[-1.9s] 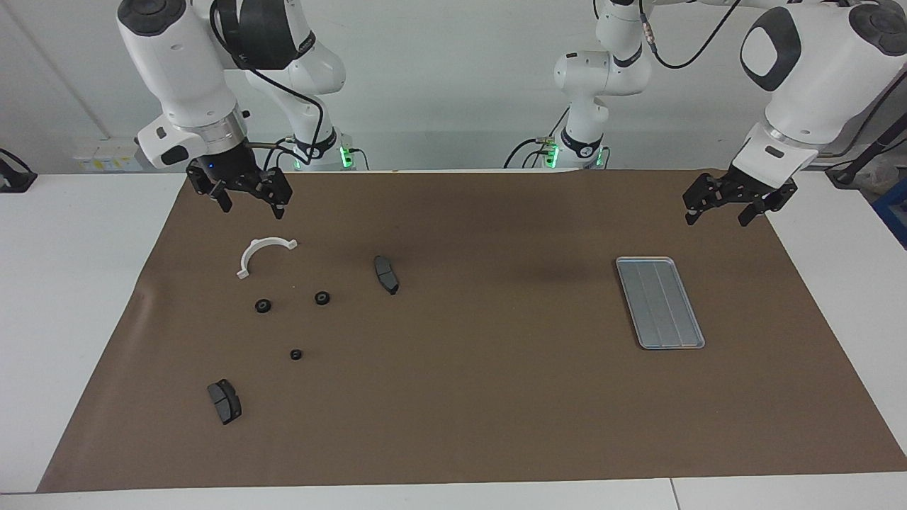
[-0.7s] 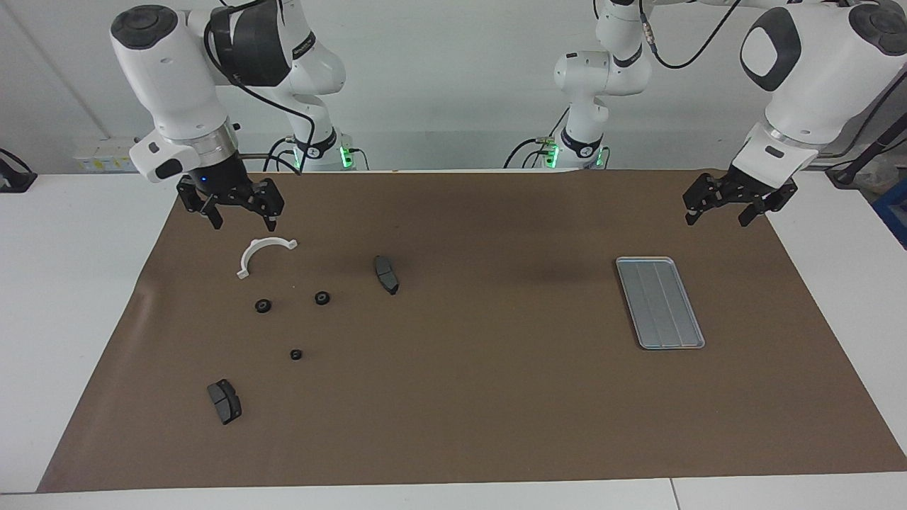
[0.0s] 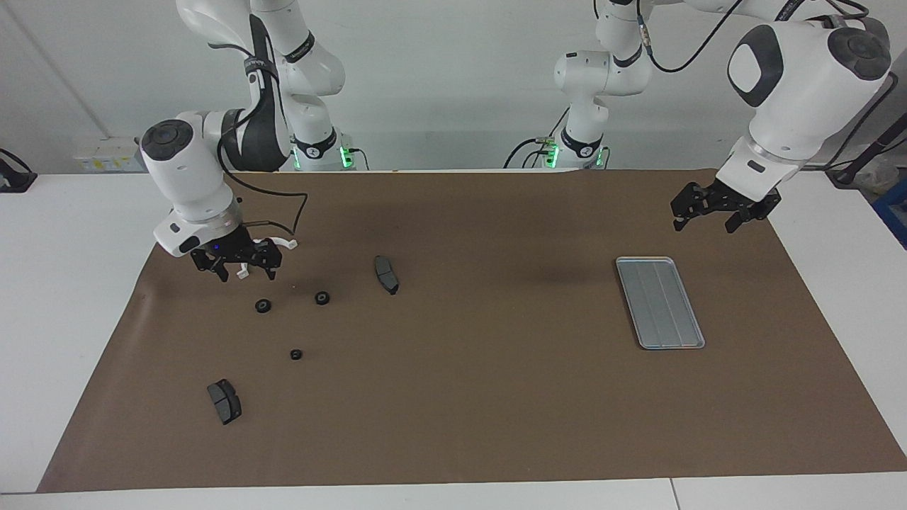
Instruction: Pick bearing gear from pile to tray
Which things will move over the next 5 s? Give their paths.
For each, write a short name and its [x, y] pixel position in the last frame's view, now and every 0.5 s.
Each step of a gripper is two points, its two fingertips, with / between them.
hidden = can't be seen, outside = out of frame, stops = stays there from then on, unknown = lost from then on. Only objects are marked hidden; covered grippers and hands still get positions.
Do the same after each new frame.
black bearing gear: [262, 306] [262, 306] [262, 306] [263, 306] [265, 307] [311, 306] [366, 303] [427, 295] [466, 297] [476, 299] [478, 302]
robot's left gripper: [684, 225]/[732, 226] [637, 241]/[683, 239] [626, 248]/[669, 244] [625, 249]/[667, 245] [624, 251]/[666, 247] [613, 260]/[651, 256] [597, 266]/[634, 260] [594, 265]/[630, 260] [595, 266]/[630, 261] [589, 271]/[620, 265] [582, 274]/[611, 267]
robot's right gripper: [226, 276]/[270, 274] [232, 301]/[274, 297] [241, 309]/[279, 306] [250, 307]/[276, 305] [259, 309]/[274, 308] [308, 311]/[324, 311] [369, 302]/[384, 303] [418, 296]/[433, 297] [458, 297]/[472, 299] [469, 300]/[483, 302] [452, 301]/[485, 307]

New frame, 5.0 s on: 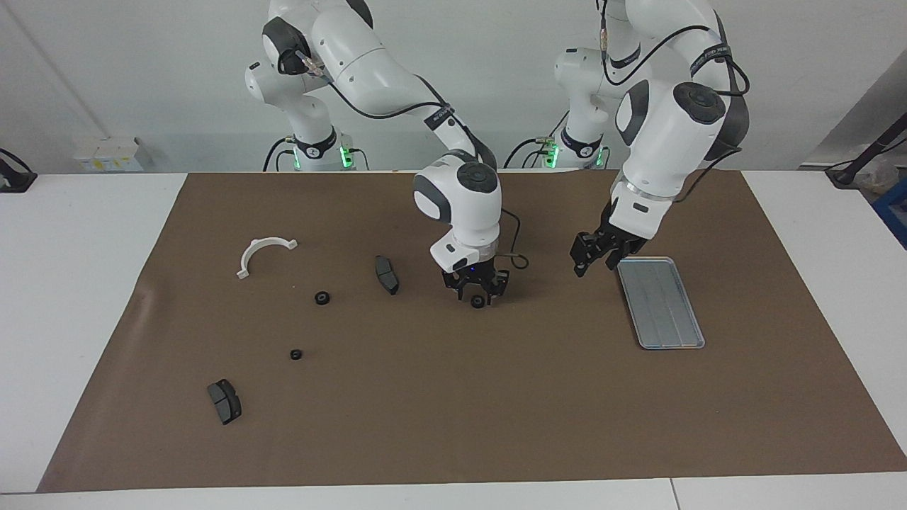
black bearing gear: [478, 302] [478, 302] [478, 302] [478, 302] [478, 302] [478, 302] [481, 304] [528, 312] [585, 307] [642, 300] [650, 302]
black bearing gear: [322, 297] [322, 297] [322, 297] [322, 297] [322, 297] [322, 297] [328, 299] [363, 296] [403, 290] [441, 289] [466, 288]
robot's left gripper: [582, 274]/[611, 267] [534, 284]/[562, 276] [477, 306]/[502, 299] [468, 311]/[492, 305] [469, 306]/[489, 301] [468, 305]/[485, 300] [468, 303]/[481, 299] [515, 316]/[528, 311] [621, 302]/[635, 299] [655, 296]/[669, 295] [641, 295]/[674, 294]
robot's right gripper: [452, 301]/[485, 307] [367, 299]/[406, 307] [309, 294]/[349, 297] [305, 294]/[337, 296] [304, 298]/[329, 299] [307, 299]/[329, 299] [316, 300]/[329, 301] [347, 300]/[361, 301] [420, 290]/[435, 291] [462, 295]/[475, 296] [464, 290]/[492, 292]

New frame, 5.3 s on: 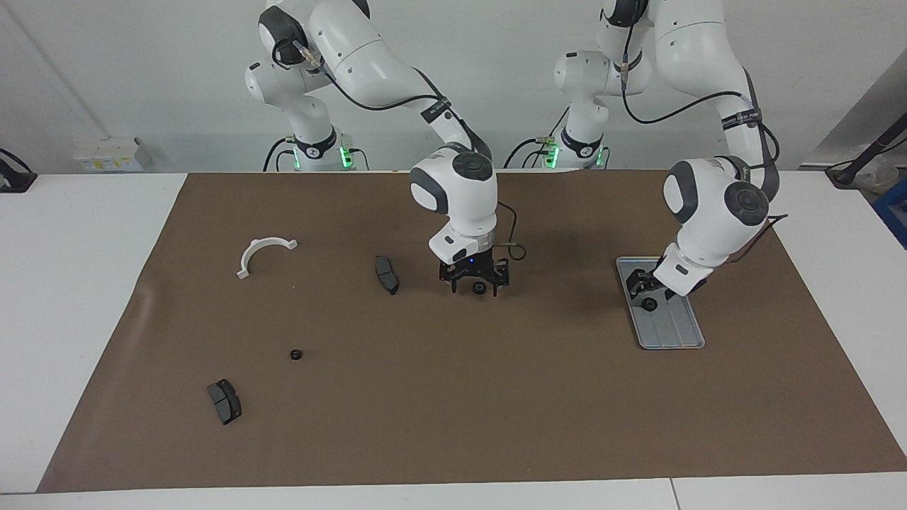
black bearing gear: [479, 288] [479, 288] [479, 288] [479, 288] [479, 288] [491, 291] [559, 302] [613, 292] [674, 284] [669, 293] [669, 293]
small black bearing gear: [296, 354] [296, 354] [296, 354] [296, 354] [296, 354] [298, 354] [311, 350] [366, 333] [452, 300] [461, 295] [461, 295]
robot's left gripper: [617, 299]/[649, 297] [520, 293]/[549, 287] [479, 296]/[505, 291] [470, 293]/[493, 289] [474, 293]/[490, 290] [481, 297]/[494, 293] [567, 306]/[580, 301] [655, 290]/[669, 289] [665, 285]/[681, 286] [648, 288]/[677, 289] [556, 297]/[583, 293]
robot's right gripper: [445, 297]/[483, 302] [363, 321]/[405, 326] [288, 341]/[331, 345] [283, 355]/[315, 357] [288, 357]/[314, 359] [292, 358]/[302, 359] [310, 352]/[320, 353] [412, 322]/[422, 323] [451, 302]/[461, 303] [451, 296]/[471, 298] [402, 304]/[442, 311]

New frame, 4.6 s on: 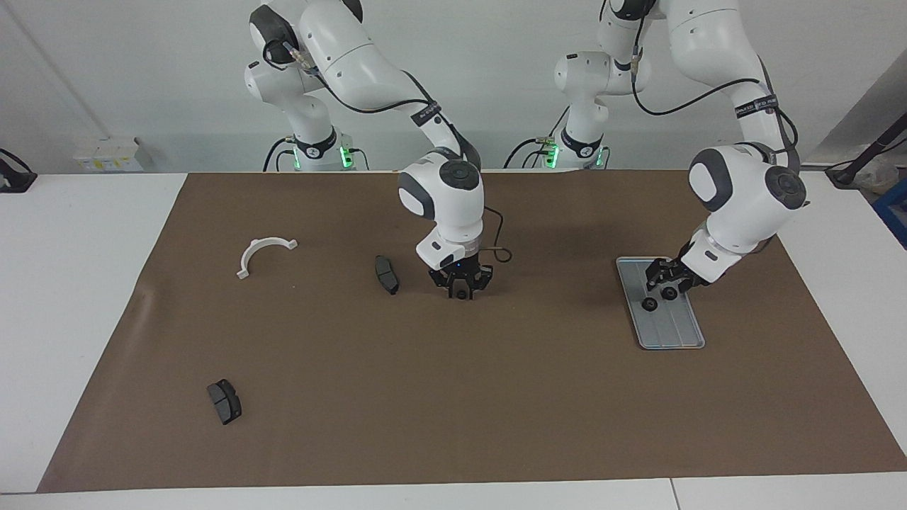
small black bearing gear: [461, 295] [461, 295] [461, 295] [461, 295] [461, 295] [461, 295] [461, 295] [461, 295] [507, 303] [614, 296] [629, 282]
robot's left gripper: [623, 293]/[652, 292] [534, 298]/[559, 293] [480, 300]/[503, 297] [456, 298]/[477, 296] [453, 297]/[472, 296] [455, 297]/[470, 296] [456, 298]/[469, 296] [458, 298]/[468, 297] [505, 306]/[514, 303] [633, 296]/[643, 295] [652, 277]/[663, 277]
robot's right gripper: [444, 298]/[472, 300] [378, 305]/[419, 313] [310, 288]/[353, 298] [275, 248]/[323, 254] [240, 228]/[290, 231] [213, 216]/[263, 218] [221, 211]/[272, 213] stops

